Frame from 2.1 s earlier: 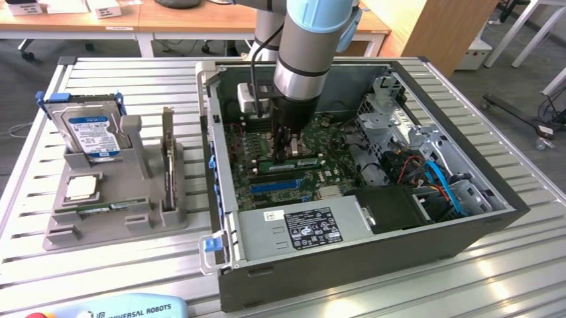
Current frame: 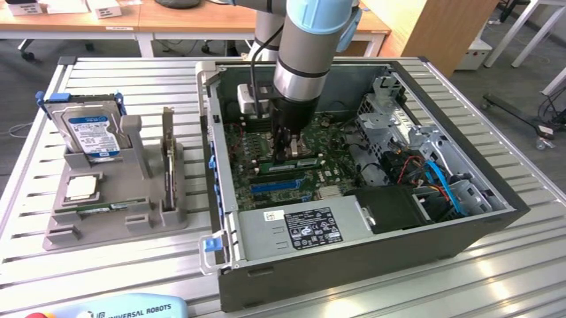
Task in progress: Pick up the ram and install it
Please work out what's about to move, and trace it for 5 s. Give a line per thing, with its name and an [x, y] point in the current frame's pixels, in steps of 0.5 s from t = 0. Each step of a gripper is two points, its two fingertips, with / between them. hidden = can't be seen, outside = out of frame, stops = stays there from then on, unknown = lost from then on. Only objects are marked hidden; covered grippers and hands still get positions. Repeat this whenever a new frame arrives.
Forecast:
gripper: [277, 163]/[277, 163] [277, 163]/[277, 163] [277, 163]/[277, 163] [278, 159]/[278, 159] [279, 155]/[279, 155] [279, 151]/[280, 151] [280, 150]/[280, 150] [282, 150]/[282, 150] [288, 149]/[288, 149] [293, 149]/[293, 149] [299, 148]/[299, 148]

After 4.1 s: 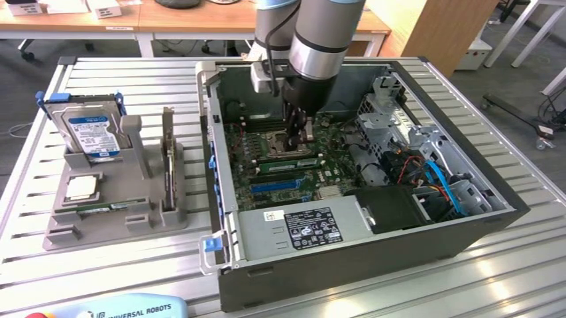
gripper: [289, 149]/[289, 149] [295, 149]/[295, 149] [300, 148]/[300, 148] stops

